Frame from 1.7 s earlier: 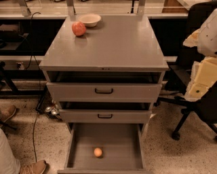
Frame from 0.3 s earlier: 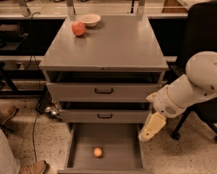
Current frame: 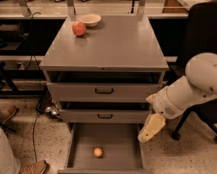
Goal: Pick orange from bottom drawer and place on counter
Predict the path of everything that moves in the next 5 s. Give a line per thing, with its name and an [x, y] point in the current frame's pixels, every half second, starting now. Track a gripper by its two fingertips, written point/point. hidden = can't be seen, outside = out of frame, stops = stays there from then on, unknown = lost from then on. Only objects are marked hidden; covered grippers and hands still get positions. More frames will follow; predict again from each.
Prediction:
robot gripper: [141, 140]/[146, 100] [135, 146]/[142, 109] [125, 154]/[132, 121] [116, 160]/[123, 130] [114, 160]/[122, 129] [112, 158]/[121, 128] [108, 158]/[116, 130] [104, 158]/[112, 132] [103, 159]/[112, 133] [102, 159]/[111, 134] [101, 160]/[111, 136]

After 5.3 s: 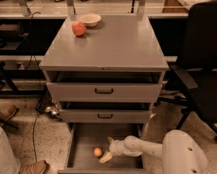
small orange: [98, 152] [98, 152] [98, 152] [98, 152] [98, 152] [103, 149] [110, 144] [111, 144] [117, 137] [120, 135] [120, 135]
robot gripper: [100, 162]/[108, 138] [97, 163]/[105, 139] [94, 163]/[102, 141] [93, 161]/[99, 143] [93, 156]/[95, 147] [98, 153]/[100, 144] [105, 147]/[106, 139] [106, 147]/[107, 139] [111, 141]/[113, 132] [113, 139]/[115, 129] [114, 140]/[115, 129]

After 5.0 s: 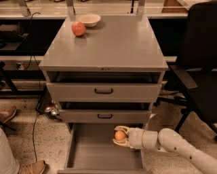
small orange: [120, 135] [126, 127] [134, 111] [140, 96] [141, 91] [143, 74] [143, 57] [140, 46] [137, 42] [133, 40] [131, 42]
robot gripper: [114, 140]/[115, 129] [119, 132]/[121, 120] [126, 115]/[128, 103] [131, 101]/[134, 89] [133, 96]/[135, 83] [134, 79]/[137, 66] [135, 62]/[137, 49] [132, 51]/[134, 38] [129, 46]/[131, 34] [126, 43]/[128, 34] [123, 44]/[125, 35]

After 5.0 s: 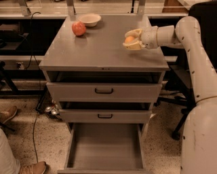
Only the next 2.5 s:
robot gripper: [123, 44]/[125, 35] [124, 46]/[126, 38] [123, 47]/[125, 39] [123, 52]/[125, 37] [125, 60]/[130, 30] [127, 59]/[133, 27]

